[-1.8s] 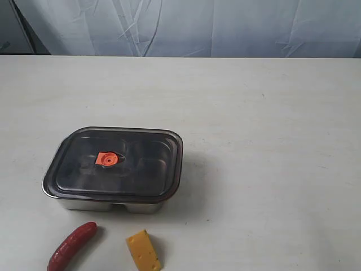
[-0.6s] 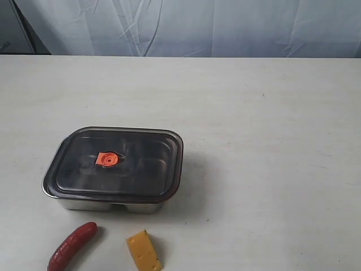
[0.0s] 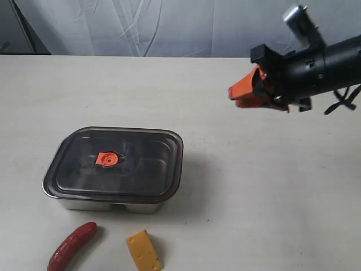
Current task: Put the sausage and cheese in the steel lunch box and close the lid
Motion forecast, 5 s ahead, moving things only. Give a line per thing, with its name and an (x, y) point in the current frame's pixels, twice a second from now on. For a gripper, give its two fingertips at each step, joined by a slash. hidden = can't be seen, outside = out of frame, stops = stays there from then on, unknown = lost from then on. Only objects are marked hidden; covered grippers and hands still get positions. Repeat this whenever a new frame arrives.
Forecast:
translucent lid with orange valve: (115, 164) (115, 164) (115, 164) (114, 164) (112, 158) (109, 142) (108, 106) (183, 92) (232, 115) (244, 159) (242, 167)
robot's right gripper: (230, 93)/(240, 102) (186, 143)/(196, 154) (169, 162)/(180, 171) (166, 159)/(176, 168) (168, 161)/(174, 165) (167, 159)/(171, 162) (159, 103)/(162, 107) (215, 53)/(222, 51) (255, 125)/(257, 116) (243, 219)/(243, 206) (236, 226)/(236, 218)

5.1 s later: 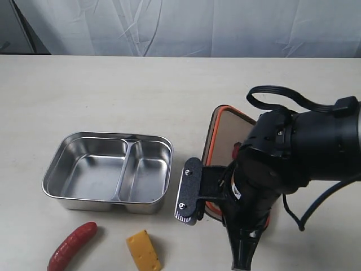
translucent lid with orange valve: (240, 167) (230, 181) (228, 185) stops
red sausage: (71, 246) (71, 246) (71, 246) (71, 246) (71, 246) (71, 246) (71, 246) (71, 246) (72, 250) (71, 216) (77, 191)
robot's right gripper: (234, 226)/(234, 218) (224, 228)/(227, 204) (115, 205)/(114, 176) (80, 270)/(68, 221) outside/(66, 229) outside/(67, 228) (70, 268)/(65, 224) outside/(65, 229) (71, 268)/(68, 246) (65, 247)/(65, 222) (66, 180)/(72, 159)

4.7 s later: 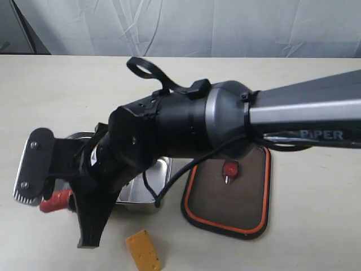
red sausage: (70, 198) (82, 186) (93, 174) (99, 161) stops
yellow cheese wedge: (144, 251) (144, 251) (144, 251) (144, 251) (144, 251) (144, 251) (144, 251) (144, 251) (145, 252) (145, 249) (140, 219)
robot's right gripper: (74, 212)/(77, 189) (63, 173)/(70, 153) (82, 167)/(95, 142) (97, 184)/(117, 160) (158, 254)/(179, 230) (127, 259)/(152, 237) (119, 270)/(159, 235) (114, 262)/(156, 227) (120, 265)/(160, 234) (132, 260)/(153, 242) (110, 214)/(134, 194)

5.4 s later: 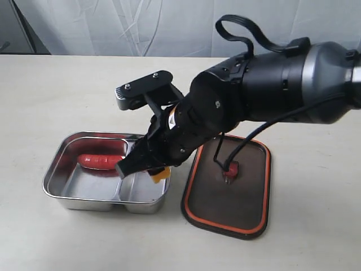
translucent lid with orange valve: (228, 185) (228, 185) (228, 185) (228, 186) (231, 188) (234, 190) (235, 160) (223, 138) (192, 141) (152, 172) (120, 152)
yellow cheese wedge: (156, 166) (153, 170) (151, 173) (149, 176) stops
robot's left gripper: outside outside outside outside outside outside outside outside outside (34, 161)/(32, 147) (53, 165)/(56, 156)
robot's right gripper: (139, 166)/(160, 153) (143, 150)/(170, 136) (242, 156)/(269, 151) (252, 182)/(279, 178) (259, 191)/(273, 189) (263, 189)/(270, 188) (264, 148)/(271, 147) (271, 126)/(278, 125) (231, 125)/(238, 123) (195, 146)/(202, 142) (170, 131)/(177, 128)

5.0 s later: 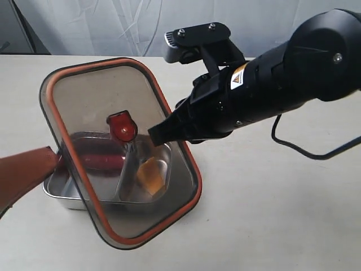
translucent lid with orange valve: (120, 152) (92, 169) (90, 167) (77, 143) (53, 91) (44, 69) (60, 93) (86, 118) (97, 137) (100, 148) (105, 157)
robot's left gripper: (53, 165)/(56, 156) (62, 170)/(68, 161) (65, 166)/(67, 163) (51, 150)/(55, 147) (9, 71)/(18, 75) (28, 56)/(35, 66) (41, 87)/(46, 98) (105, 118)/(106, 128) (106, 136)/(106, 146) (110, 145)/(110, 155) (107, 161)/(109, 179)
robot's right gripper: (170, 131)/(177, 128) (147, 142)/(154, 138) (144, 141)/(152, 137) (133, 127)/(159, 112) (181, 74)/(209, 62) (185, 83)/(213, 71) (195, 84)/(224, 70) (247, 82)/(277, 66) (259, 76)/(291, 60) stops

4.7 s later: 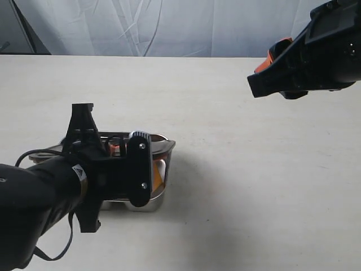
translucent lid with orange valve: (103, 151) (107, 161) (111, 171) stops
robot's left gripper: (109, 152)/(110, 161) (103, 168)/(107, 194) (100, 184)/(104, 211) (99, 189)/(104, 217) (99, 188)/(104, 215) (100, 187)/(105, 215) (99, 188)/(105, 215) (99, 188)/(105, 215) (96, 189)/(103, 216) (90, 192)/(98, 219) (85, 190)/(92, 217)
robot's right gripper: (259, 76)/(291, 61) (259, 76)/(291, 61) (257, 78)/(289, 64) (257, 114)/(287, 100) (253, 137)/(282, 124) (225, 199)/(225, 199) (199, 184)/(199, 184) (197, 182)/(197, 182) (178, 176)/(179, 176) (179, 171)/(179, 171) (180, 165)/(181, 165)

